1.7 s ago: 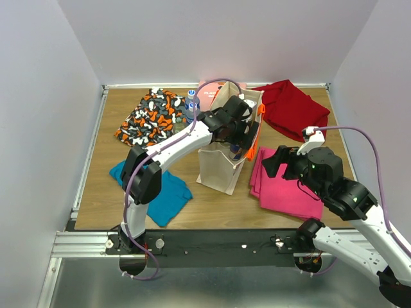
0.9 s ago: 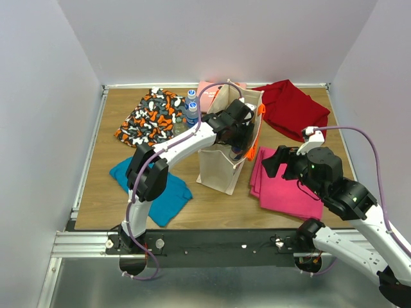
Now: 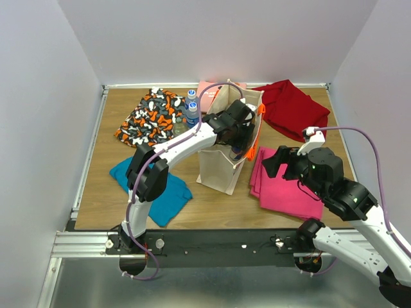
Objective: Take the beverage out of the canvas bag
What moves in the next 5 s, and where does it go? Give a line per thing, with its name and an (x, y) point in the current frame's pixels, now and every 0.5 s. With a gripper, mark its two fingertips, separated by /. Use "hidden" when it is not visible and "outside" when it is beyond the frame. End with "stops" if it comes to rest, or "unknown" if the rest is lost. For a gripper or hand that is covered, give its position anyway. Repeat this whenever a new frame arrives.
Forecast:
blue and silver energy drink can: (236, 151) (235, 150) (233, 149) (234, 146) (235, 142) (236, 138) (233, 140) (229, 152) stops
robot's left gripper: (235, 143)/(245, 148) (233, 144)/(243, 149) (232, 140)/(243, 146) (232, 136)/(243, 142) (233, 130)/(245, 136) (233, 129)/(244, 135) (230, 132)/(242, 138) (225, 144)/(236, 149) stops

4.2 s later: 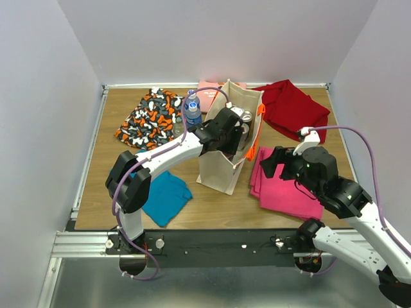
blue and silver energy drink can: (229, 153) (229, 153) (229, 153) (229, 153) (229, 153) (229, 153) (229, 150) (229, 145) (230, 141) (228, 136) (226, 129)
robot's left gripper: (225, 145)/(236, 149) (224, 145)/(235, 150) (222, 146)/(236, 152) (221, 146)/(238, 152) (223, 144)/(238, 150) (224, 146)/(235, 150) (224, 146)/(235, 150) (224, 139)/(235, 144) (227, 130)/(238, 136) (226, 124)/(238, 131) (224, 117)/(236, 124)

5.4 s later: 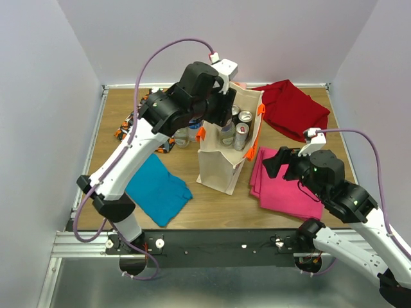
blue and silver energy drink can: (222, 121) (194, 118) hidden (182, 133) (188, 137) (192, 139) stops
robot's left gripper: (217, 108)/(230, 115) (185, 97)/(202, 103) (170, 107)/(186, 110) (173, 124)/(187, 125) (181, 129)/(195, 131) (186, 131)/(199, 132) (188, 135)/(200, 136) (189, 136)/(201, 138) (186, 134)/(204, 136) (180, 129)/(201, 131) (172, 112)/(196, 116)
robot's right gripper: (264, 160)/(285, 159) (264, 159)/(285, 158) (263, 159)/(284, 158) (261, 159)/(283, 157) (263, 158)/(284, 157) (265, 156)/(287, 155) (265, 156)/(287, 156) (266, 156)/(288, 156) (266, 156)/(288, 156) (265, 155)/(287, 155) (247, 149)/(268, 148)

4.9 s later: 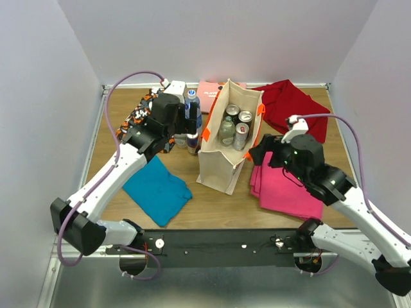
robot's left gripper: (171, 117)/(194, 121) (186, 102)/(209, 108) (206, 104)/(226, 114) (221, 112)/(238, 121) (226, 114)/(242, 121) (224, 115)/(240, 121) (224, 116)/(240, 121) (225, 117)/(238, 122) (224, 117)/(235, 121) stops
robot's right gripper: (251, 150)/(272, 149) (240, 143)/(261, 141) (243, 147)/(264, 146) (247, 149)/(268, 148) (250, 148)/(271, 147) (254, 147)/(277, 146) (256, 147)/(278, 147) stops

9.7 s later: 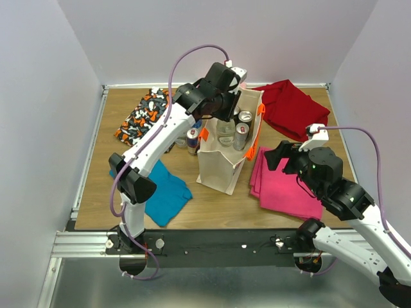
clear glass bottle: (225, 129) (222, 124) (218, 119) (208, 110) (185, 117) (171, 127) (175, 139) (177, 143) (179, 144) stops
robot's left gripper: (226, 113)/(232, 116) (222, 107)/(228, 110) (218, 100)/(225, 103) (203, 91)/(211, 94) (174, 89)/(183, 91) (166, 109)/(173, 110) (171, 121)/(178, 122) (172, 127)/(179, 128) (174, 128)/(181, 128) stops

